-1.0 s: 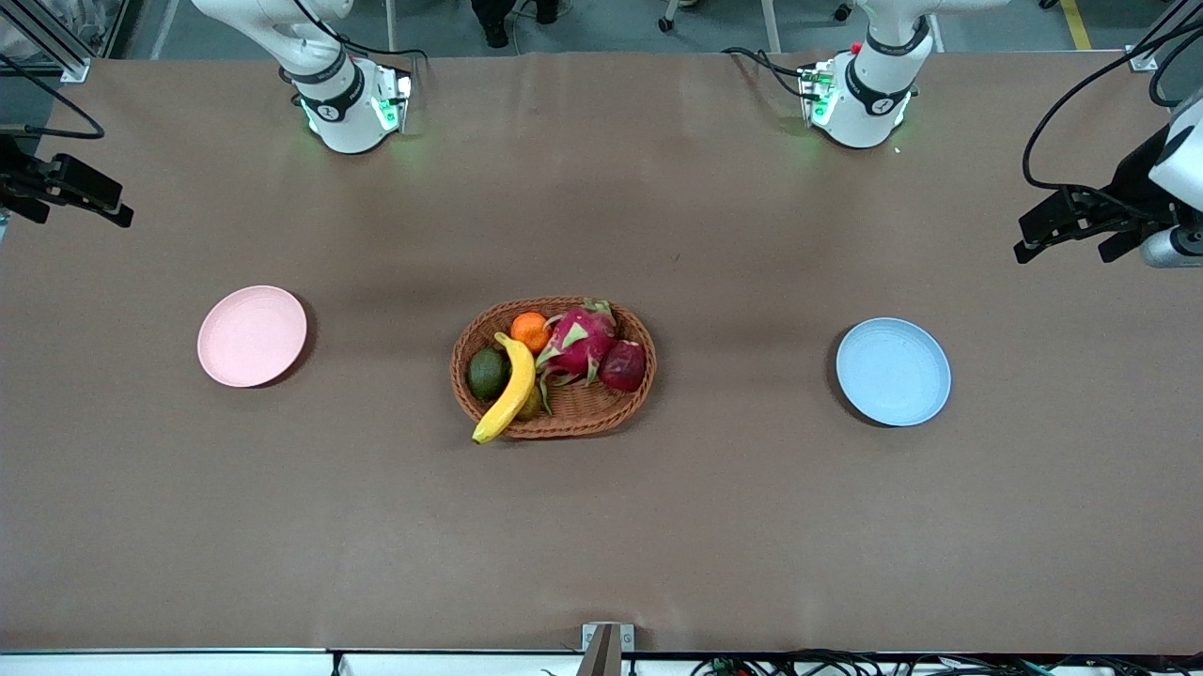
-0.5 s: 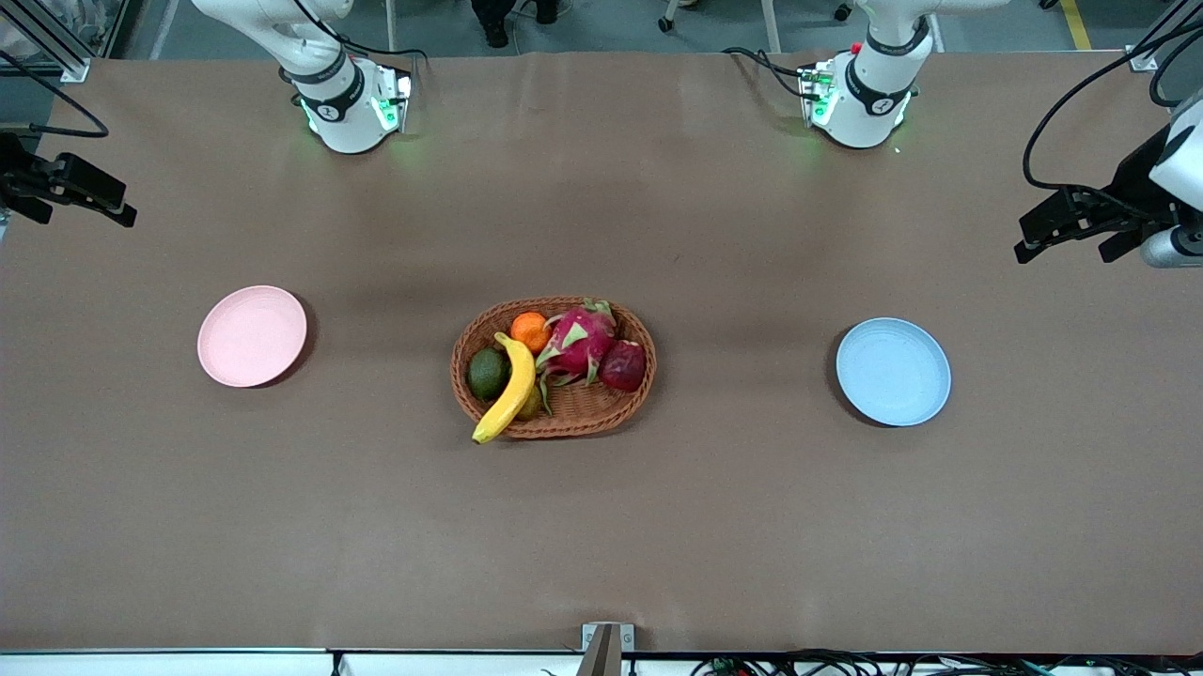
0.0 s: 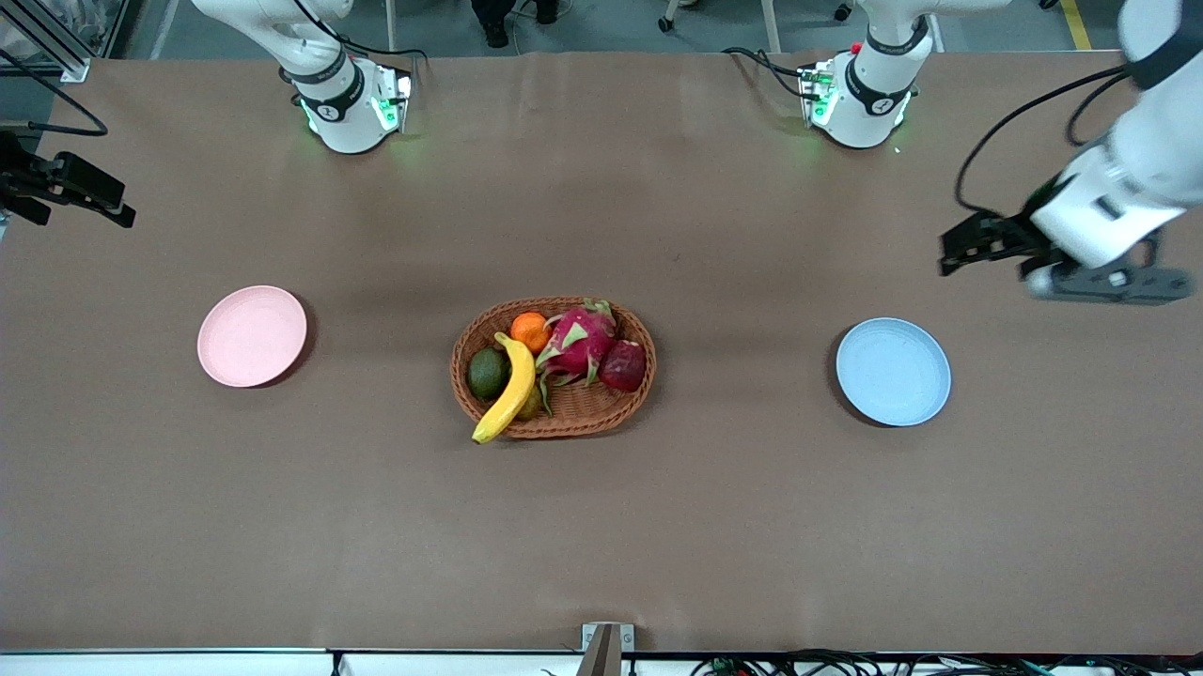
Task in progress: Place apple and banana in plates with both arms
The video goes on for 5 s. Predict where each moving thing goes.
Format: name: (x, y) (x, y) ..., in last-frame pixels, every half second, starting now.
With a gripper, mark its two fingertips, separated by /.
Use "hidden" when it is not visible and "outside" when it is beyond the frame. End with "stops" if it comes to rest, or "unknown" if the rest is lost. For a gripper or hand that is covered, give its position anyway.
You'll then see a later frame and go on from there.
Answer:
yellow banana: (511, 387) (511, 387) (511, 387) (511, 387) (511, 387) (511, 387) (511, 387) (507, 387) (478, 384) (357, 388) (220, 356)
red apple: (624, 366) (624, 366) (624, 366) hidden hidden hidden hidden (618, 366) (669, 357) (784, 352) (893, 362)
robot's left gripper: (944, 270)/(1017, 274) (769, 321)/(831, 317) (644, 357)/(697, 341) (606, 364)/(655, 347) (599, 371)/(646, 354) (602, 374)/(649, 358) (604, 373)/(638, 360) (601, 375)/(635, 363) (641, 363)/(678, 347) (774, 354)/(813, 340) (878, 369)/(916, 359)
robot's right gripper: (51, 218)/(129, 220) (41, 233)/(120, 236) (141, 299)/(208, 300) (338, 330)/(398, 342) (439, 347)/(492, 362) (473, 358)/(520, 376) (482, 378)/(523, 395) (496, 390)/(522, 401) (484, 393)/(502, 402) (363, 389)/(384, 396) (220, 358)/(238, 360)

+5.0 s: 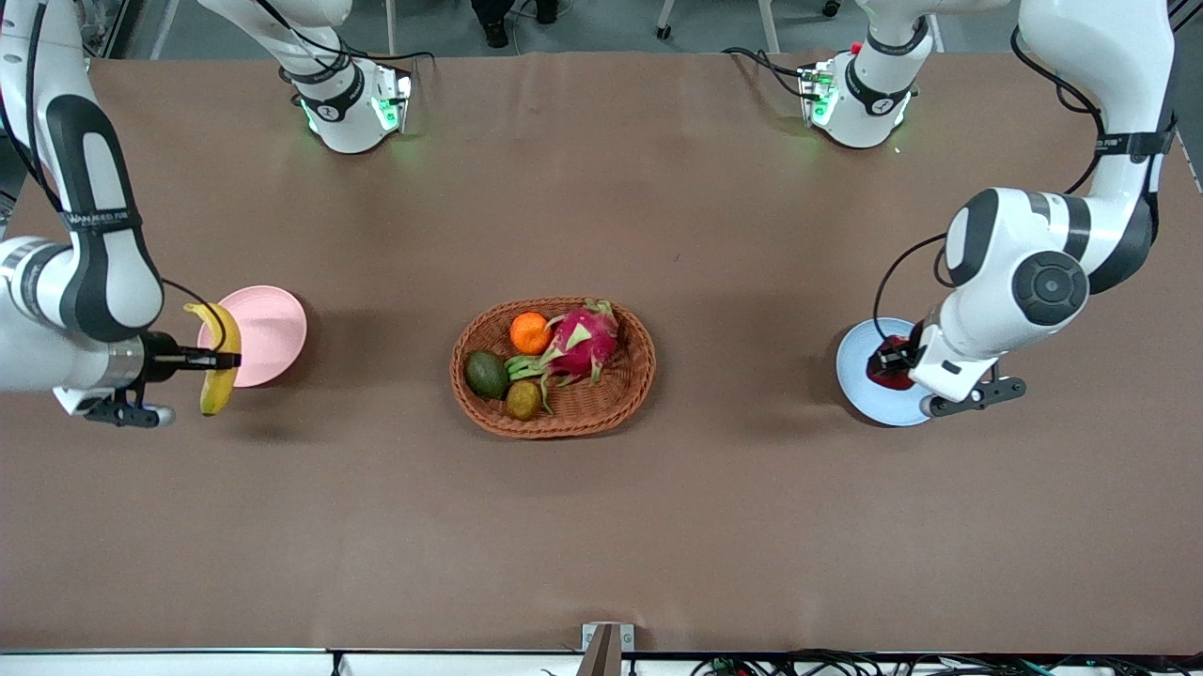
yellow banana: (220, 357) (254, 323) (254, 329) stops
robot's left gripper: (877, 368)/(915, 358) (891, 368)/(926, 358) (883, 370)/(917, 360) (904, 357)/(957, 343) (956, 326)/(1021, 318) (1011, 286)/(1088, 283) (1031, 283)/(1113, 282) (1035, 267)/(1117, 267) stops
robot's right gripper: (220, 359)/(239, 360) (252, 323)/(269, 324) (251, 330)/(268, 331) (242, 336)/(274, 338) (165, 348)/(215, 347) (133, 330)/(198, 332) (98, 319)/(169, 322) (101, 304)/(172, 307) (76, 267)/(150, 271) (48, 250)/(126, 250) (34, 213)/(112, 215)

